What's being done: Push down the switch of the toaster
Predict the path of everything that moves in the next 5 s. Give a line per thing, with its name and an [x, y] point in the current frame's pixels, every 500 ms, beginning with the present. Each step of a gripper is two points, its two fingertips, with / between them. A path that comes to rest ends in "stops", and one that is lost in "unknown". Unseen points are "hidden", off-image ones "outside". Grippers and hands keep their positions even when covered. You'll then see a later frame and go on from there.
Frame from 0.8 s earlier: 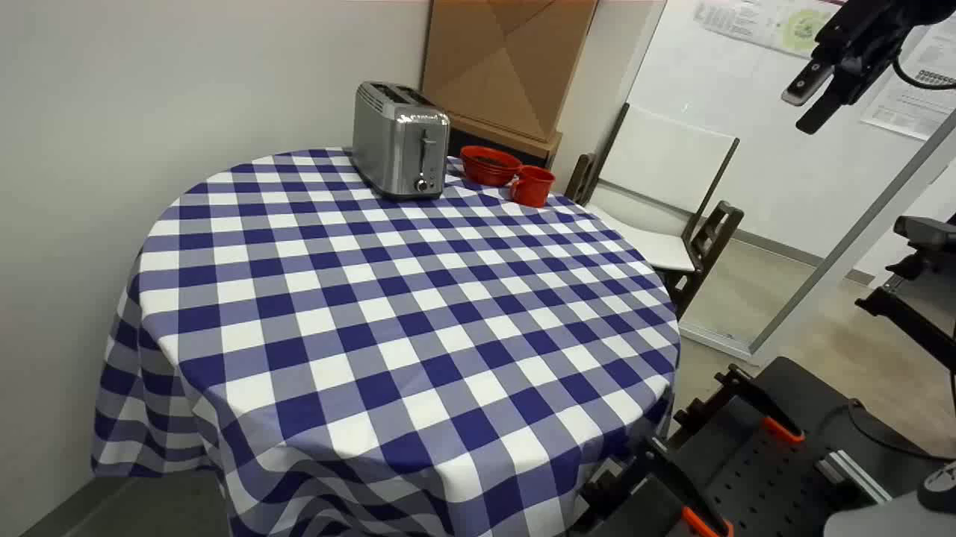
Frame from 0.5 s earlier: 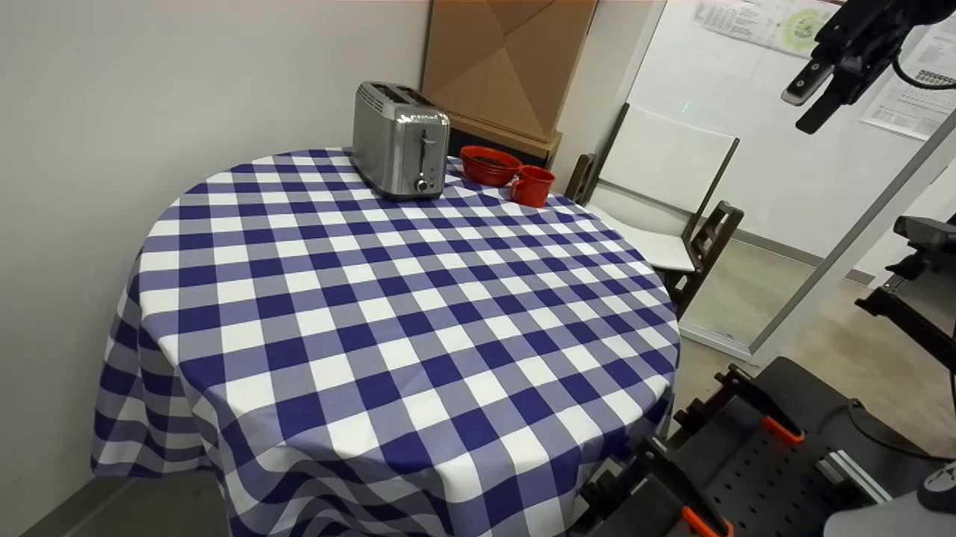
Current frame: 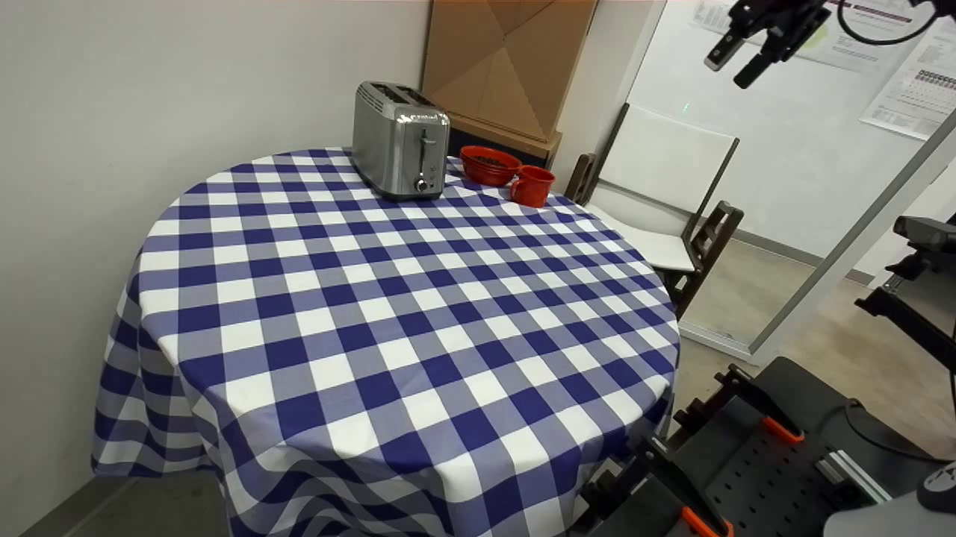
black toaster lever: [429, 140] [429, 140] [429, 140] [429, 140] [429, 140] [429, 140] [429, 141] [428, 144] [427, 153] [426, 166] [426, 172]
gripper: [737, 85]/[709, 70] [626, 77]/[588, 69] [546, 81]/[506, 76] [507, 100]/[477, 100] [474, 109]/[467, 109] [457, 121]/[456, 121] [438, 124]/[438, 124] [432, 131]/[431, 131] [425, 147]/[425, 148] [432, 169]/[431, 169] [433, 172]/[432, 172]

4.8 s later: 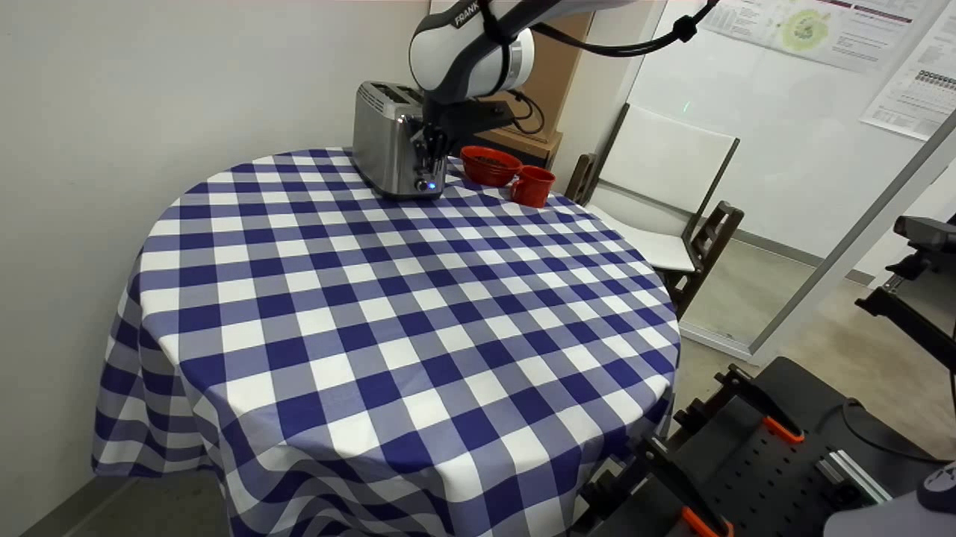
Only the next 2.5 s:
gripper: [432, 172]/[432, 172] [436, 176]/[435, 176] [456, 130]/[456, 130] [523, 122]/[508, 121] [570, 131]/[535, 131] [604, 151]/[567, 146]

